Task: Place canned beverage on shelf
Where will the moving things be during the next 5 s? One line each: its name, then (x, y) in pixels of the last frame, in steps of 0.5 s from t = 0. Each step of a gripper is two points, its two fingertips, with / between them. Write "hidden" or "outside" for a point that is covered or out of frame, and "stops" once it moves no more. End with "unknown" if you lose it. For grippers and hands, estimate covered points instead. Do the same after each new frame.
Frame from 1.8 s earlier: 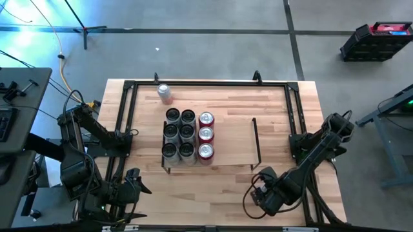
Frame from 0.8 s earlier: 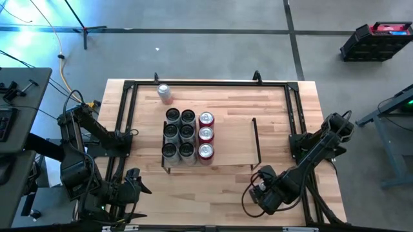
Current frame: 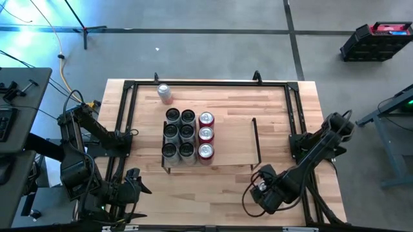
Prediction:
silver can: (262, 188) (263, 188) (263, 188) (263, 189) (256, 191) (256, 192) (253, 193) (252, 194) (251, 194) stops
robot's right gripper: (257, 192)/(273, 184) (259, 190)/(271, 177) (287, 204)/(292, 186) (277, 185)/(279, 177) (266, 196)/(266, 196) (269, 189)/(269, 189) (262, 202)/(262, 202) (258, 203)/(258, 203) (265, 199)/(265, 199) (258, 198)/(258, 198) (265, 198)/(265, 198)

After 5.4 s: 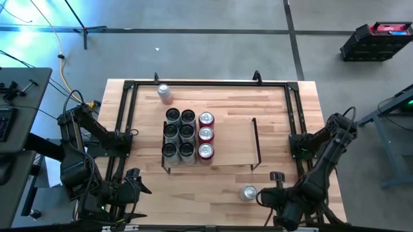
silver can: (248, 193) (248, 193) (248, 193) (248, 193) (248, 194) (247, 185) (241, 158) (237, 134) (235, 129) (233, 128) (228, 129)
robot's right gripper: (266, 200)/(266, 200) (256, 200)/(254, 192) (253, 202)/(249, 183) (254, 200)/(245, 182) (254, 202)/(244, 186) (251, 201)/(243, 188) (242, 191)/(237, 176) (237, 141)/(239, 126) (236, 134)/(238, 120) (233, 129)/(237, 116) (226, 130)/(228, 117)

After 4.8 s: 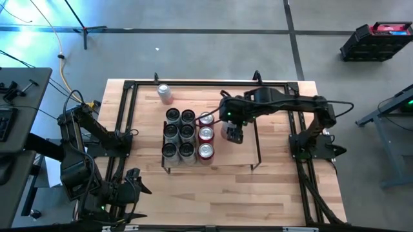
robot's right gripper: (228, 131)/(231, 118) (227, 130)/(227, 116) (226, 130)/(225, 117) (226, 132)/(225, 117) (227, 130)/(227, 114) (221, 130)/(221, 113) (208, 134)/(208, 116) (204, 132)/(204, 115) (205, 135)/(205, 118) (208, 134)/(209, 117) (201, 134)/(200, 116)

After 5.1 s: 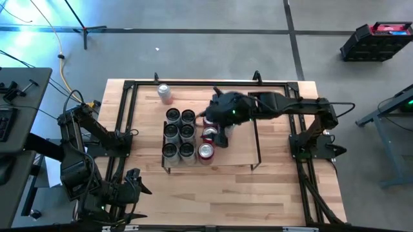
robot's right gripper: (201, 137)/(200, 118) (203, 148)/(206, 129) (206, 151)/(211, 132) (205, 149)/(211, 131) (204, 151)/(210, 133) (203, 150)/(209, 132) (205, 152)/(210, 134) (207, 154)/(212, 135) (209, 153)/(214, 135) (207, 155)/(212, 136) (206, 153)/(211, 134)

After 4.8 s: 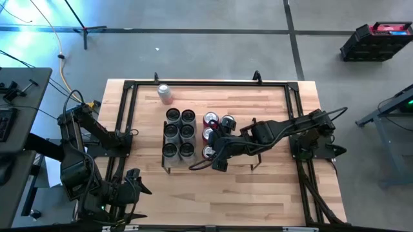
robot's right gripper: (207, 153)/(211, 135) (207, 142)/(213, 123) (210, 135)/(217, 118) stops

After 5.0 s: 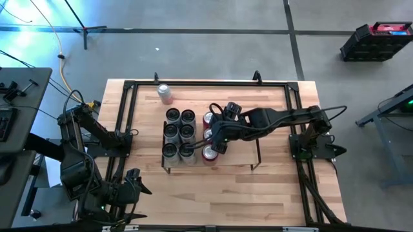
robot's right gripper: (210, 135)/(218, 118) (209, 135)/(216, 117) (211, 134)/(218, 117) (214, 135)/(222, 118) (208, 134)/(215, 117) (211, 135)/(218, 118) (210, 135)/(217, 118) (210, 137)/(218, 120) (209, 136)/(216, 118) (228, 150)/(233, 128) (248, 197)/(249, 173)

